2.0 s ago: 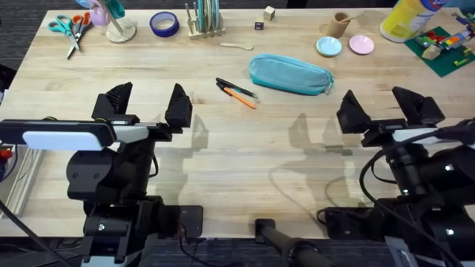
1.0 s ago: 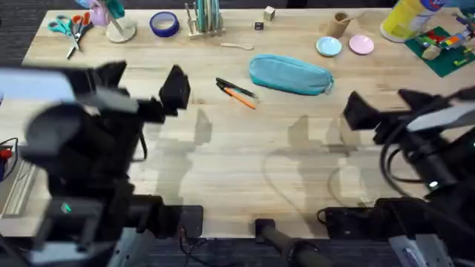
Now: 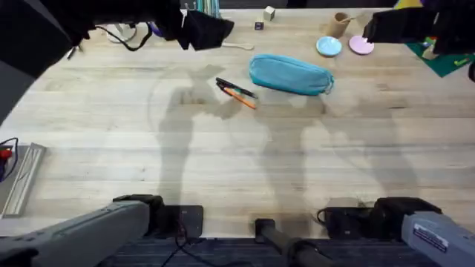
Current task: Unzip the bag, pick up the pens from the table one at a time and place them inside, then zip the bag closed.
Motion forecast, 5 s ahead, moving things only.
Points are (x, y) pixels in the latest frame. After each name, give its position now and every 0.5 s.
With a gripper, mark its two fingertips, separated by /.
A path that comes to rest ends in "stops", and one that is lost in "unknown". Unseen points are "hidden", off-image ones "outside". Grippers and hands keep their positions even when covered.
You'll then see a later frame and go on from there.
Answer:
robot's left gripper: outside/(231, 20) (220, 0)/(235, 40) outside/(238, 40) (249, 19)/(257, 52) (263, 40)/(268, 69) (264, 47)/(269, 74) (267, 60)/(267, 60) stops
robot's right gripper: (369, 30)/(414, 30) (368, 31)/(412, 31) (368, 31)/(412, 31) (368, 31)/(412, 31) (368, 31)/(412, 31) (368, 31)/(412, 31) (368, 31)/(412, 31) (368, 32)/(412, 31) (377, 45)/(424, 18) (384, 54)/(426, 19) (401, 46)/(431, 17)

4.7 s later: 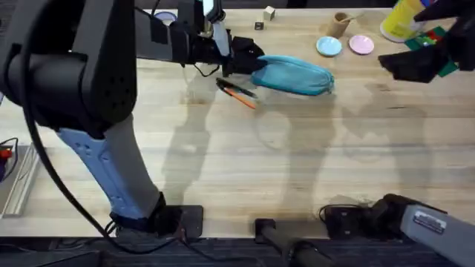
robot's right gripper: (382, 54)/(416, 17) (400, 46)/(428, 18) (395, 52)/(424, 17) (391, 57)/(418, 17) (364, 73)/(379, 42) (337, 89)/(344, 65) (326, 93)/(330, 75) (329, 84)/(329, 84) (329, 83)/(329, 83) (333, 76)/(333, 75) (339, 63)/(339, 63)

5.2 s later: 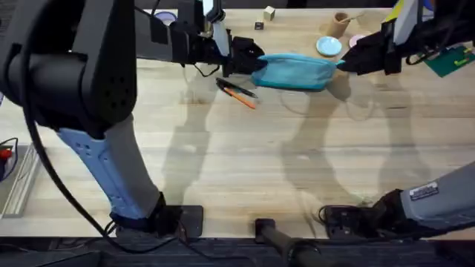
robot's left gripper: (267, 60)/(267, 60) (267, 60)/(267, 60) (266, 59)/(266, 60) (266, 59)/(266, 59) (266, 60)/(266, 60) (266, 59)/(266, 60) (266, 60)/(266, 60) (267, 60)/(267, 60) (267, 60)/(267, 60) (265, 47)/(269, 73) (265, 46)/(269, 74)
robot's right gripper: (339, 64)/(339, 63) (327, 66)/(327, 66) (320, 62)/(320, 62) (315, 56)/(315, 56) (290, 56)/(290, 56) (271, 54)/(271, 54) (264, 57)/(264, 57) (260, 75)/(258, 44) (283, 52)/(285, 10) (296, 48)/(302, 4) (296, 49)/(302, 4)

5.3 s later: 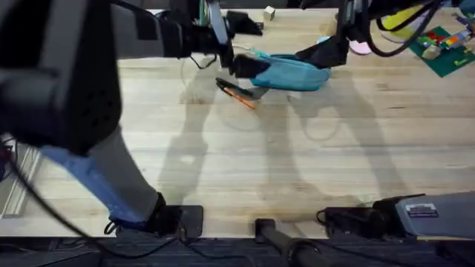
robot's left gripper: (263, 35)/(270, 62) (241, 38)/(259, 61) (236, 36)/(256, 63) stops
robot's right gripper: (297, 52)/(302, 8) (297, 52)/(302, 8) (297, 52)/(302, 8) (300, 44)/(301, 35) (308, 55)/(308, 55) (324, 49)/(324, 49) (326, 26)/(326, 26) (310, 47)/(310, 47) (298, 60)/(298, 60) (296, 58)/(296, 58) (294, 65)/(294, 63)

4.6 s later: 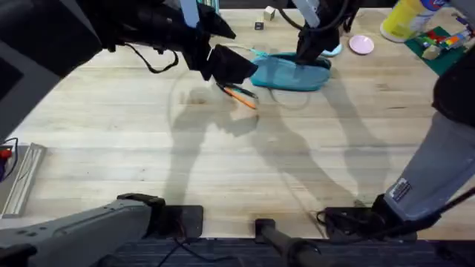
robot's left gripper: (236, 37)/(256, 64) (236, 37)/(256, 64) (236, 37)/(256, 64) (236, 37)/(256, 64) (236, 37)/(256, 64) (236, 37)/(256, 64) (229, 40)/(253, 60) (200, 56)/(233, 43) (198, 60)/(229, 41) (195, 75)/(227, 56) (207, 86)/(240, 72)
robot's right gripper: (295, 60)/(295, 60) (294, 66)/(294, 63) (293, 70)/(294, 63) (293, 78)/(293, 53) (293, 78)/(294, 52) (293, 71)/(298, 44) (307, 33)/(330, 1) (324, 16)/outside (328, 12)/outside (328, 10)/outside outside

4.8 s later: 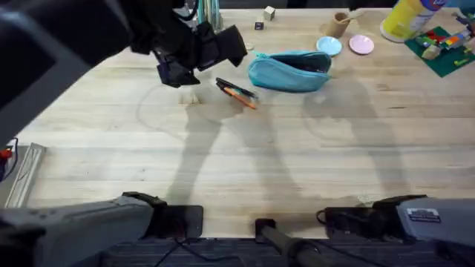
orange pen: (237, 96) (237, 96) (237, 96) (237, 96) (238, 96) (237, 97) (234, 100) (233, 101) (231, 94) (252, 74) (279, 52)
black pen: (237, 88) (237, 88) (237, 88) (237, 88) (237, 88) (236, 89) (235, 92) (235, 93) (233, 87) (256, 67) (286, 44)
black and teal pen: (236, 91) (236, 91) (236, 91) (236, 91) (236, 91) (236, 92) (234, 95) (234, 96) (232, 90) (235, 84) (240, 79)
robot's left gripper: (199, 80)/(233, 63) (217, 96)/(250, 87) (215, 102)/(247, 96) (213, 99)/(244, 94) (215, 104)/(245, 97) (216, 104)/(246, 97) (232, 100)/(234, 100) (233, 101)/(233, 101) (230, 99)/(230, 99) (245, 55)/(245, 55) (276, 30)/(276, 30)

